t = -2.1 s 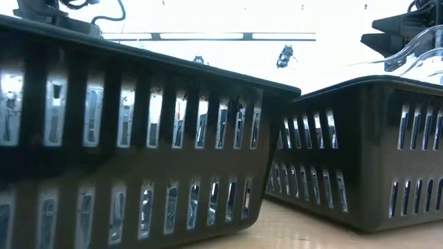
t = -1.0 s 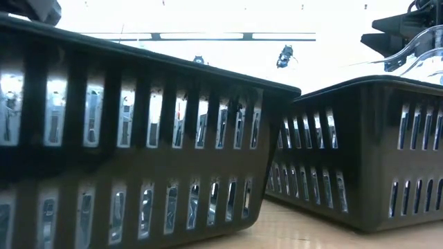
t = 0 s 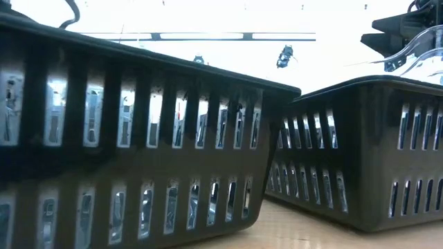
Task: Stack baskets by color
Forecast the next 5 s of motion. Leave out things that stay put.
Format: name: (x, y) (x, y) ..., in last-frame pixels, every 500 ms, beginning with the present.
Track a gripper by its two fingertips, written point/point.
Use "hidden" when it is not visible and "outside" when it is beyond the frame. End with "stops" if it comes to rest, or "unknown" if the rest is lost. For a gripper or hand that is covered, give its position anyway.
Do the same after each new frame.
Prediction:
black slotted plastic basket: (132, 138) (132, 138) (132, 138) (132, 138) (114, 131) (97, 134) (91, 132) (86, 139) (80, 151) stops
black slotted plastic basket: hidden hidden (80, 8) (107, 17) (111, 80) (98, 105) (93, 112) (87, 125) (81, 141) stops
robot's left gripper: outside outside (73, 30)/(73, 30) (98, 39)/(98, 39) (93, 67)/(93, 67) (90, 86)/(89, 82) (94, 104)/(89, 93) (119, 114)/(116, 121) (160, 85)/(160, 85) (247, 77)/(259, 65) (260, 124)/(272, 121)

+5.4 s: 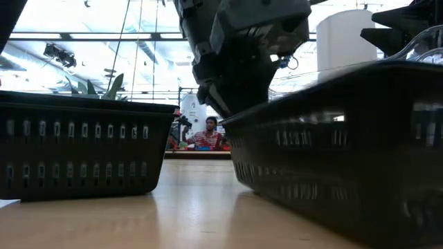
black slotted plastic basket: (350, 151) (306, 46) (158, 59) (113, 50) (82, 86) (78, 127) stops
robot's left gripper: (265, 137)/(268, 136) (237, 65)/(237, 65) (161, 40)/(161, 40) (134, 29)/(134, 28) (110, 45)/(110, 45) (105, 66)/(101, 64) (138, 60)/(132, 57) (170, 45)/(170, 45) (158, 37)/(158, 37) (138, 22)/(138, 22) (120, 34)/(120, 34)

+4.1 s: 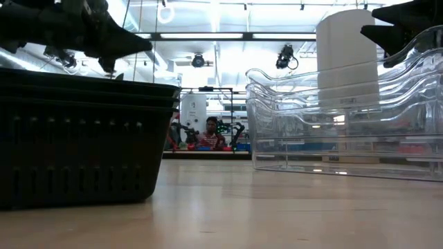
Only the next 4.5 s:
robot's left gripper: (154, 35)/(154, 35) (134, 22)/(134, 22) (117, 37)/(117, 37) (110, 30)/(110, 29) stops
robot's right gripper: (372, 14)/(360, 28) (372, 14)/(360, 28) (371, 32)/(359, 43) (371, 36)/(359, 46) stops

